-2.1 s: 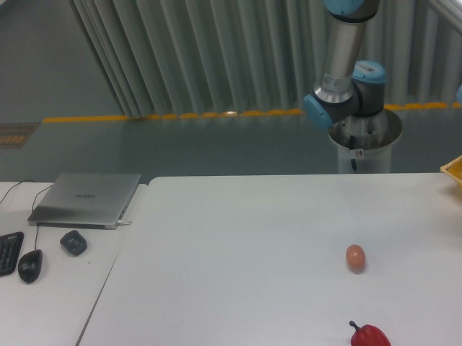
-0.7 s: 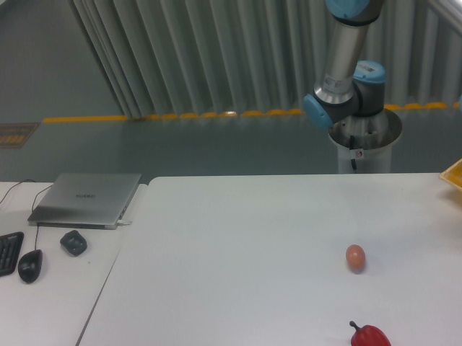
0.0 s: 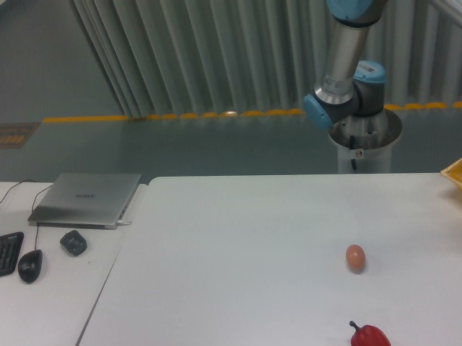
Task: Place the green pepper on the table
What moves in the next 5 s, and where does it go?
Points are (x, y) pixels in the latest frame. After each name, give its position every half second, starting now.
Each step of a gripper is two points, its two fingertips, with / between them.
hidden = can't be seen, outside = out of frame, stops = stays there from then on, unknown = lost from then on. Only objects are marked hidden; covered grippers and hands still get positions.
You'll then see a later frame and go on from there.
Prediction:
green pepper: hidden hidden hidden hidden hidden hidden hidden hidden hidden (455, 237) (452, 249)
gripper: outside outside outside outside outside outside outside outside outside outside/(458, 224) outside/(448, 245)

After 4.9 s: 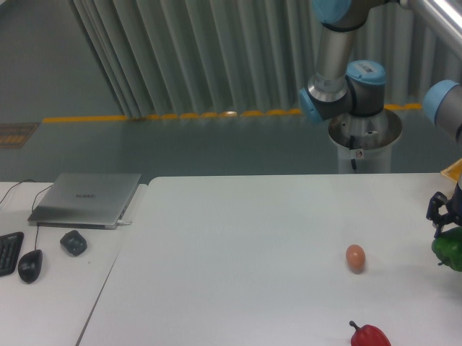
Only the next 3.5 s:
green pepper: (452, 249) hidden hidden hidden hidden (435, 274) (433, 275) (430, 275)
gripper: outside/(447, 244) outside outside outside outside/(456, 272) (434, 276)/(416, 268) (448, 277)/(405, 260) outside/(425, 249)

